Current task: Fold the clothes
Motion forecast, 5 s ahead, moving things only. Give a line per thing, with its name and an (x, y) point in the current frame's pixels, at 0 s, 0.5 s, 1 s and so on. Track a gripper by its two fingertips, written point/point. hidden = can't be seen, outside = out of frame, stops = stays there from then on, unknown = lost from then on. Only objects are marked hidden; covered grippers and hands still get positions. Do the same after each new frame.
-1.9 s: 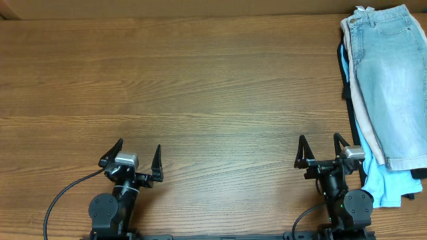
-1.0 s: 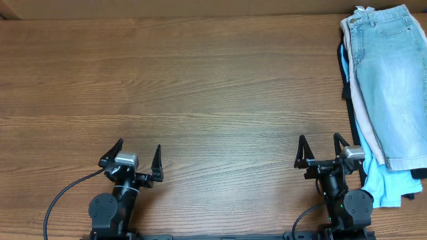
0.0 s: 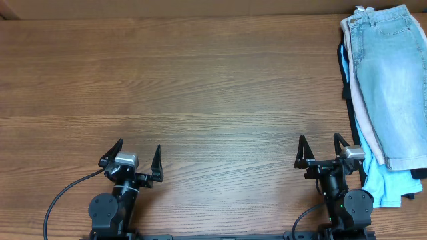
robot's left gripper: (123, 140)/(158, 145) (123, 140)/(158, 145) (123, 140)/(158, 145) (123, 140)/(158, 145) (123, 140)/(158, 145) (123, 140)/(158, 145) (123, 140)/(158, 145) (123, 140)/(158, 145) (123, 140)/(158, 145) (122, 140)/(157, 145) (117, 133)/(155, 140)

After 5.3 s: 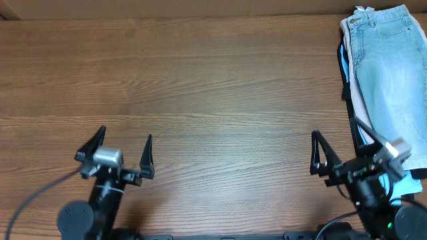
light blue denim shorts: (394, 87) (394, 87) (394, 87) (394, 87) (394, 87) (394, 87) (394, 87) (393, 87) (383, 89) (357, 99) (331, 113)
robot's left gripper: (106, 126)/(149, 134) (105, 93)/(147, 98) (123, 90)/(157, 92) (129, 94)/(162, 92) (129, 96)/(162, 94) (127, 96)/(160, 94) (128, 96)/(158, 94) (129, 92)/(153, 91) (126, 88)/(149, 87) (124, 88)/(149, 87) (114, 91)/(143, 89)
robot's right gripper: (315, 131)/(351, 118) (299, 89)/(334, 89) (290, 70)/(322, 75) outside outside outside outside outside (373, 97)/(373, 97) (256, 106)/(256, 106) (219, 126)/(224, 125)

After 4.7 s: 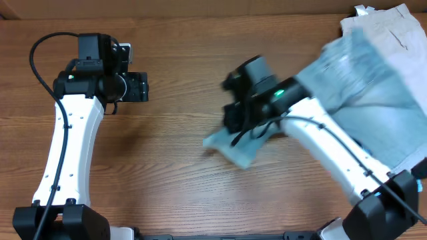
light blue denim shorts: (343, 105) (323, 118) (323, 118) (323, 118) (315, 115) (284, 116) (257, 122) (252, 123) stops
robot's left gripper: (122, 89)/(147, 87) (111, 92)/(145, 89) (111, 91)/(145, 88) (111, 89)/(145, 86) (102, 72)/(137, 69) (62, 62)/(99, 54) (58, 65)/(96, 56) (112, 69)/(145, 72) (157, 92)/(182, 99) (161, 103)/(183, 109) (165, 107)/(176, 110)
robot's right gripper: (224, 125)/(224, 125) (249, 109)/(261, 111) (313, 117)/(331, 128) (319, 119)/(320, 119) (287, 84)/(287, 84) (207, 80)/(207, 80) (155, 123)/(179, 115) (250, 67)/(280, 75) (261, 87)/(291, 95) (262, 91)/(289, 98) (264, 91)/(287, 97)

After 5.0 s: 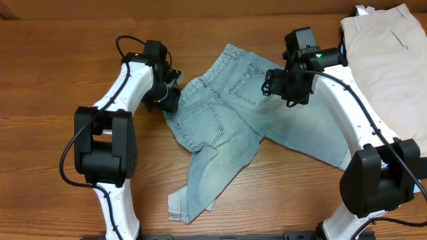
light blue denim shorts: (252, 123) (250, 122) (210, 116) (192, 114) (191, 114) (193, 112) (197, 109) (197, 110) (197, 110) (197, 110) (202, 109)
robot's left gripper: (165, 107)/(176, 110) (170, 108)/(171, 108) (131, 84)/(134, 84) (80, 87)/(86, 85) (85, 92)/(90, 90) (86, 92)/(91, 90) (87, 92)/(92, 90) (89, 91)/(95, 89) stops
robot's right gripper: (264, 91)/(287, 97) (264, 91)/(287, 96) (264, 91)/(287, 96) (227, 107)/(249, 109) (194, 149)/(211, 148) (195, 142)/(196, 142) (194, 117)/(194, 117) (193, 138)/(217, 135) (221, 170)/(239, 168) (211, 178)/(228, 174) (189, 150)/(197, 148)

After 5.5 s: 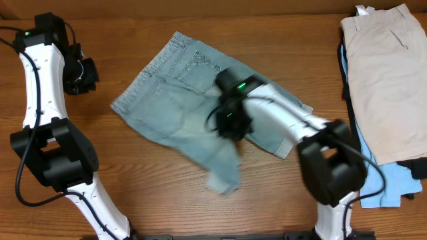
light blue denim shorts: (207, 107) (232, 104) (242, 102) (235, 103) (222, 105) (212, 103) (205, 104) (203, 106) (203, 107) (204, 108) (206, 109)
robot's left gripper: (90, 91)/(95, 89) (132, 93)/(141, 90) (194, 81)/(197, 81) (202, 96)/(202, 96) (179, 102)/(179, 102) (162, 100)/(162, 100) stops
robot's right gripper: (227, 137)/(227, 137) (281, 119)/(287, 120) (271, 116)/(289, 118) (268, 115)/(290, 117) (274, 114)/(299, 117) (271, 129)/(287, 131) (241, 135)/(258, 133) (245, 146)/(245, 146) (223, 144)/(224, 144) (265, 132)/(265, 132) (297, 113)/(321, 118)

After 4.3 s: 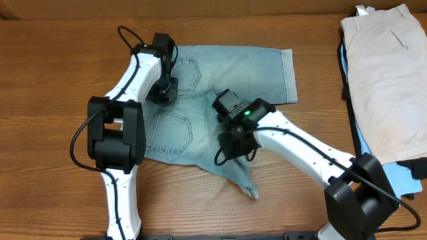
robot's left gripper: (161, 100)/(162, 100) (162, 100)/(163, 100) (151, 107)/(164, 108) (126, 78)/(164, 76) (110, 141)/(146, 127) (116, 167)/(136, 142) (118, 159)/(130, 141) (117, 161)/(128, 144) (121, 154)/(128, 144) (125, 148)/(125, 147) (126, 147)/(126, 147)
robot's right gripper: (230, 152)/(230, 152) (290, 118)/(293, 118) (289, 112)/(310, 118) (302, 110)/(322, 116) (296, 133)/(328, 153) (289, 128)/(318, 146) (268, 136)/(293, 146) (268, 145)/(292, 155) (268, 150)/(291, 161) (268, 163)/(287, 172) (277, 170)/(285, 174)

